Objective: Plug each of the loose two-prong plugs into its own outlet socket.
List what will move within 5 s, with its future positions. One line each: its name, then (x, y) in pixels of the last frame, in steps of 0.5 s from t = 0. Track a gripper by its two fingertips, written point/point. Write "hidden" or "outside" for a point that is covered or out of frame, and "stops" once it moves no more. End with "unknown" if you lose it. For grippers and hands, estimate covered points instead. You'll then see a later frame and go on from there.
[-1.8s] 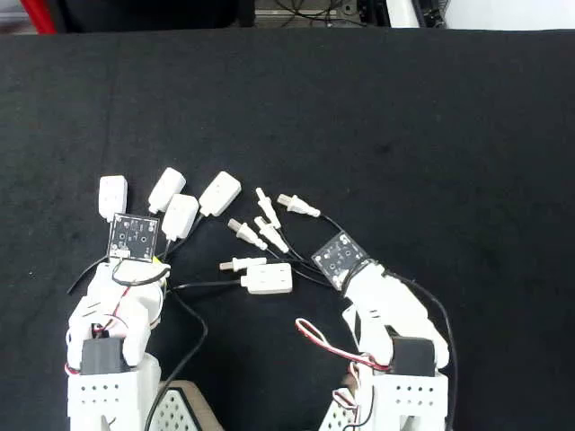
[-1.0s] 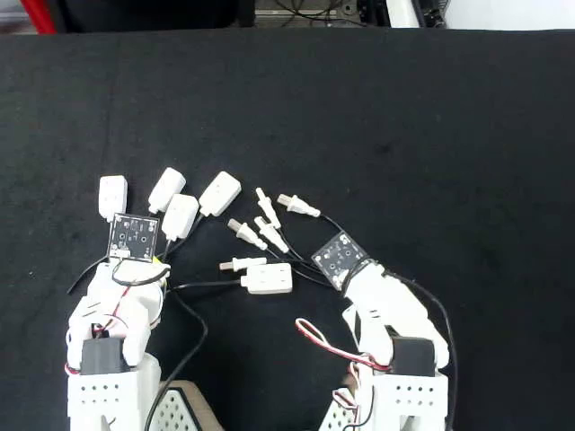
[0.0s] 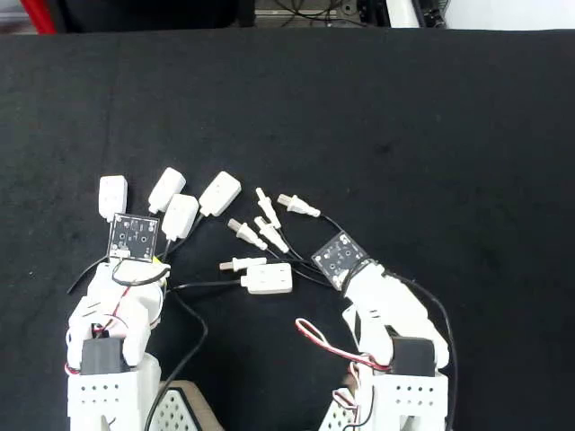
white two-prong plug: (268, 207) (268, 207) (268, 207) (268, 207) (268, 207) (268, 207) (266, 210) (261, 217) stops
left gripper: (137, 241)/(146, 241) (137, 241)/(146, 241) (137, 241)/(146, 241) (137, 241)/(146, 241) (137, 260)/(147, 261) (136, 266)/(146, 267) stops
right gripper: (331, 263)/(337, 259) (331, 263)/(337, 259) (360, 229)/(370, 226) (333, 207)/(341, 198) (296, 209)/(307, 191) (291, 215)/(303, 194) (293, 218)/(303, 199) (293, 219)/(298, 205) (304, 218)/(311, 208) (318, 216)/(328, 210) (324, 225)/(337, 221)

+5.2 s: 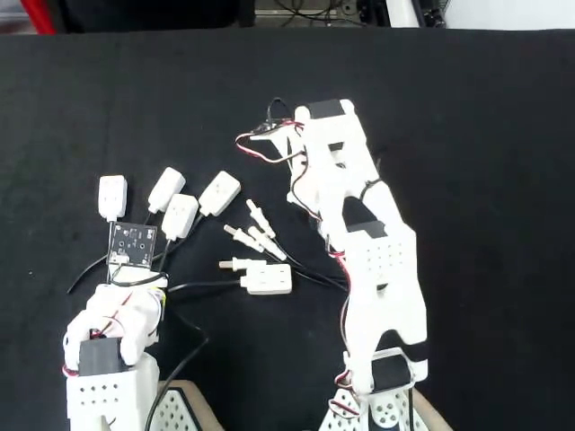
white two-prong plug: hidden hidden hidden (329, 245) (326, 237) (322, 223) hidden (284, 173) (271, 193) (258, 213) (244, 233)
left gripper: (135, 268)/(145, 268) (135, 268)/(145, 268) (135, 268)/(145, 268) (135, 268)/(145, 268) (135, 268)/(145, 268) (135, 268)/(145, 268) (135, 268)/(145, 268) (173, 228)/(188, 230) (192, 239)/(205, 245) (211, 250)/(223, 259) (229, 261)/(241, 274)
right gripper: (324, 231)/(338, 227) (323, 233)/(338, 230) (322, 241)/(337, 240) (320, 241)/(337, 242) (319, 234)/(335, 234) (315, 218)/(331, 217) (280, 171)/(293, 165) (274, 176)/(292, 173) (261, 197)/(279, 193) (248, 218)/(266, 213) (235, 239)/(253, 233)

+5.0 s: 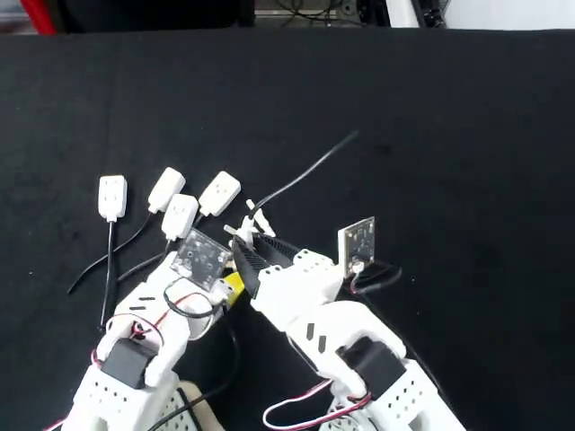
white two-prong plug: (244, 233) (258, 231) (271, 229) (281, 227) hidden hidden hidden hidden hidden hidden hidden
left gripper: (229, 261)/(241, 274) (187, 250)/(206, 258) (146, 239)/(172, 242) (109, 227)/(142, 227) (92, 211)/(126, 212) (92, 199)/(134, 201) (97, 196)/(141, 196) (97, 199)/(128, 201) (98, 197)/(127, 199) (133, 198)/(161, 204) (262, 219)/(283, 236)
right gripper: (235, 239)/(253, 233) (250, 235)/(267, 230) (264, 231)/(282, 226) (281, 226)/(298, 221) (309, 218)/(323, 211) (319, 215)/(332, 207) (319, 215)/(331, 207) (319, 214)/(332, 206) (333, 209)/(345, 201) (386, 193)/(399, 186) (457, 193)/(472, 190)

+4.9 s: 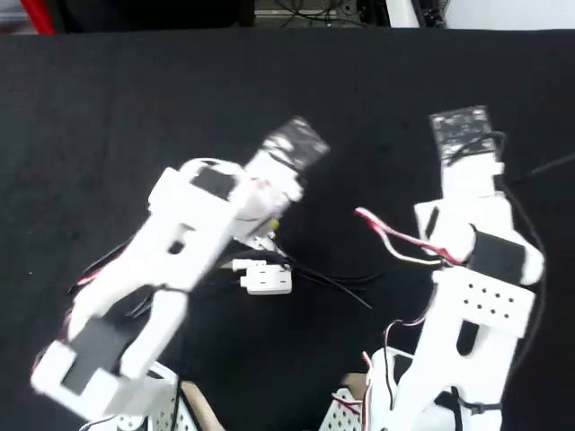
left gripper: (249, 215)/(271, 232) (314, 231)/(330, 255) (307, 218)/(330, 234) (286, 203)/(318, 216) (232, 204)/(274, 209) (128, 246)/(175, 250) (118, 245)/(165, 252) (112, 244)/(159, 254) stops
right gripper: (451, 192)/(465, 189) (483, 196)/(498, 194) (466, 194)/(480, 191) (449, 193)/(463, 189) (416, 200)/(430, 195) (348, 219)/(361, 212) (348, 226)/(362, 219) (350, 233)/(363, 226) (350, 237)/(363, 230) stops

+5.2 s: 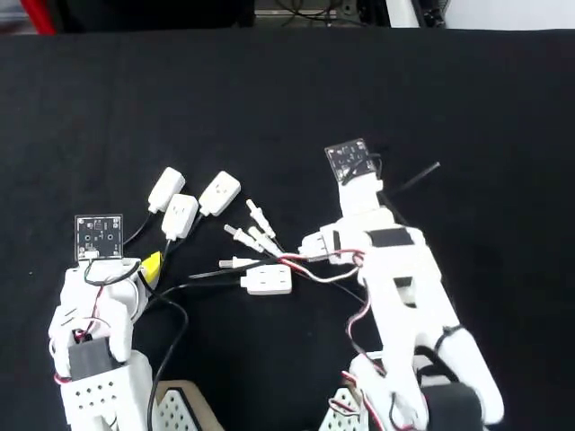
white outlet socket: (324, 242) (385, 238) (445, 234) (505, 230) (531, 232) (557, 235) hidden hidden (562, 235) stops
right gripper: (349, 238)/(363, 231) (410, 235)/(423, 229) (470, 231)/(483, 227) (530, 228)/(544, 224) outside outside outside outside (283, 232)/(300, 217) (267, 250)/(282, 234) (275, 257)/(284, 247)

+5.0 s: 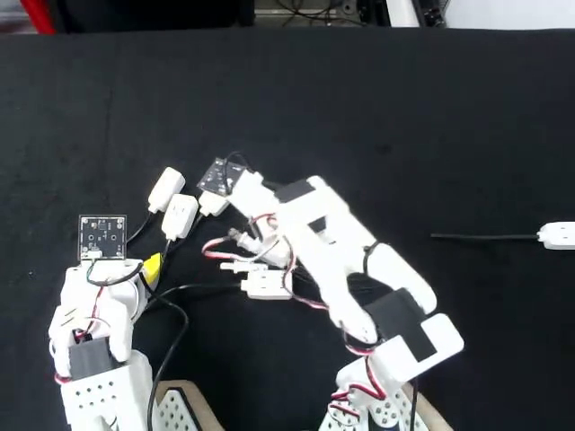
white two-prong plug: (274, 250) (298, 240) (314, 223) (316, 221) (316, 221) (317, 216) (318, 211) stops
right gripper: (276, 258)/(285, 248) (302, 247)/(312, 237) (319, 231)/(331, 220) (340, 215)/(360, 205) (356, 241)/(376, 232) (367, 228)/(385, 221) (377, 210)/(392, 205) (376, 194)/(391, 191) (360, 196)/(374, 189) (345, 200)/(357, 188) (331, 203)/(341, 187)

